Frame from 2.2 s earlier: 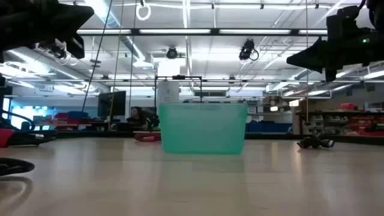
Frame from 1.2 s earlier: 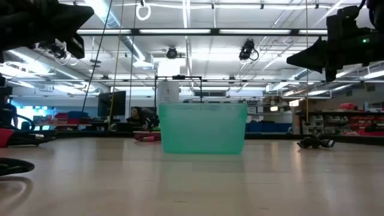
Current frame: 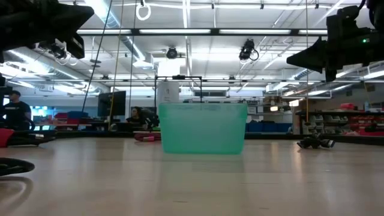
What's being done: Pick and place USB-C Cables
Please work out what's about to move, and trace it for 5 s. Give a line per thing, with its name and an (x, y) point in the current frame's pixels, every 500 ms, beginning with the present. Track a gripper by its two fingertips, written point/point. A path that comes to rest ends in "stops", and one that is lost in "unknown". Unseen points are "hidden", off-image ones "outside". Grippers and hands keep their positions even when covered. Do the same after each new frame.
robot's left gripper: (93, 11)/(93, 11) (93, 11)/(93, 11) (93, 11)/(93, 11) (93, 11)/(93, 11) (93, 11)/(93, 11) (94, 9)/(94, 9) (94, 8)/(94, 8) (103, 32)/(103, 30) (122, 49)/(125, 45) (123, 57)/(126, 52) (121, 61)/(124, 56)
robot's right gripper: (286, 62)/(286, 62) (286, 62)/(286, 62) (286, 62)/(286, 62) (286, 62)/(286, 62) (286, 62)/(286, 62) (286, 62)/(286, 62) (286, 61)/(286, 61) (289, 30)/(289, 31) (268, 52)/(271, 53) (308, 122)/(300, 118) (322, 140)/(310, 136)

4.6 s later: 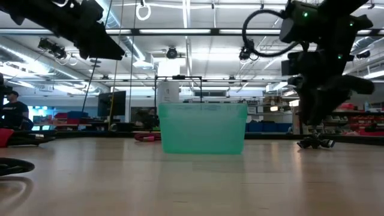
small black cable bundle: (316, 143) (317, 142) (302, 141) (257, 88) (224, 89) (209, 97) (205, 105) (206, 124) (206, 142) stops
robot's left gripper: (123, 58)/(125, 53) (121, 61)/(124, 56) (122, 59)/(125, 54) (122, 59)/(125, 54) (122, 58)/(125, 53) (122, 58)/(125, 53) (122, 58)/(125, 53) (122, 58)/(125, 53) (122, 59)/(125, 54) (128, 46)/(130, 41) (131, 32)/(133, 27)
robot's right gripper: (312, 127)/(303, 123) (322, 144)/(311, 139) (308, 142)/(307, 141) (266, 98)/(266, 98) (233, 87)/(233, 87) (214, 91)/(214, 91) (216, 100)/(213, 98) (215, 96)/(208, 88) (259, 82)/(255, 83) outside/(375, 79) outside

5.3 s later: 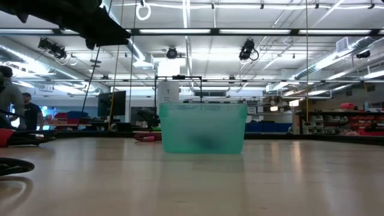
black cable bundle with red strap: hidden hidden hidden (253, 36) (242, 48) (224, 69) (206, 89) (203, 102) (203, 113) (204, 124) (204, 124)
robot's left gripper: (129, 42)/(131, 36) (127, 38)/(127, 27) (121, 34)/(118, 20) (121, 46)/(119, 34) (118, 55)/(117, 44) stops
robot's right gripper: outside outside outside (332, 107)/(329, 107) (191, 30)/(193, 34) (197, 74)/(200, 76) (192, 90)/(195, 92) (192, 100)/(197, 103) (189, 97)/(199, 105) (163, 75)/(171, 85) (167, 81)/(175, 88)

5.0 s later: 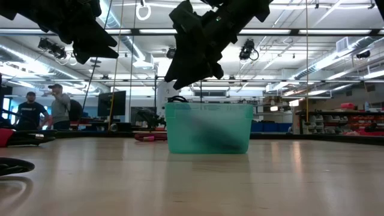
black cable bundle with red strap: (204, 124) (208, 128) (210, 130) stops
robot's left gripper: (118, 56)/(117, 44) (118, 55)/(117, 45) (118, 55)/(116, 45) (122, 48)/(119, 37) (124, 48)/(121, 40) (120, 41)/(118, 34) (116, 48)/(113, 41) (116, 48)/(114, 41) (113, 53)/(112, 44) (108, 54)/(106, 45) (109, 52)/(108, 42)
robot's right gripper: (167, 81)/(175, 88) (189, 106)/(197, 106) (158, 69)/(166, 70) (169, 76)/(174, 73) (173, 79)/(177, 76) (170, 72)/(173, 71) (171, 73)/(175, 73) (165, 61)/(165, 63) (173, 76)/(172, 78) (171, 76)/(171, 77) (170, 74)/(170, 76)

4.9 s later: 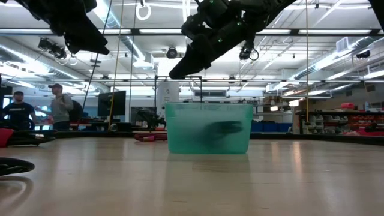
robot's left gripper: (109, 52)/(107, 43) (109, 52)/(108, 42) (109, 52)/(107, 44) (114, 58)/(115, 55) (120, 65)/(120, 62) (113, 77)/(113, 71) (113, 78)/(117, 74) (116, 76)/(121, 70) (133, 53)/(137, 47) (113, 77)/(121, 74) (131, 71)/(137, 68)
robot's right gripper: (169, 74)/(170, 75) (172, 79)/(173, 80) (163, 81)/(165, 81) (160, 92)/(161, 93) (172, 106)/(173, 106) (166, 114)/(167, 114) (162, 107)/(162, 107) (162, 109)/(161, 108) (164, 110)/(162, 110) (163, 110)/(163, 110) (171, 117)/(170, 117)

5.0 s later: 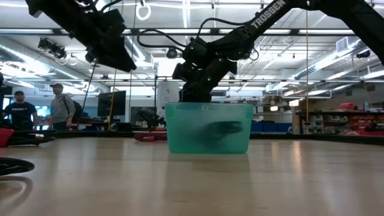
small black cable bundle: (211, 142) (211, 142) (211, 142) (211, 140) (202, 140) (216, 141) (227, 143) (234, 143) stops
black cable bundle with red strap: (210, 130) (210, 130) (210, 130) (211, 128) (202, 128) (217, 134) (230, 135) (238, 136) stops
translucent green plastic bin: (209, 128) (209, 128) (209, 128) (209, 126) (199, 126) (214, 128) (222, 128) (228, 128) stops
robot's left gripper: (131, 71)/(137, 68) (132, 71)/(138, 67) (134, 70)/(138, 67) (139, 63)/(143, 59) (140, 62)/(144, 58) (140, 62)/(144, 58) (140, 63)/(144, 58) (140, 62)/(143, 59) (138, 64)/(143, 60) (143, 95)/(149, 95) (144, 124)/(149, 123)
robot's right gripper: (171, 117)/(170, 117) (176, 124)/(175, 123) (178, 126)/(175, 124) (174, 125)/(172, 124) (178, 129)/(176, 127) (181, 133)/(180, 131) (179, 133)/(177, 131) (177, 128)/(174, 126) (171, 93)/(169, 91) (213, 58)/(211, 59) (217, 51)/(216, 52)

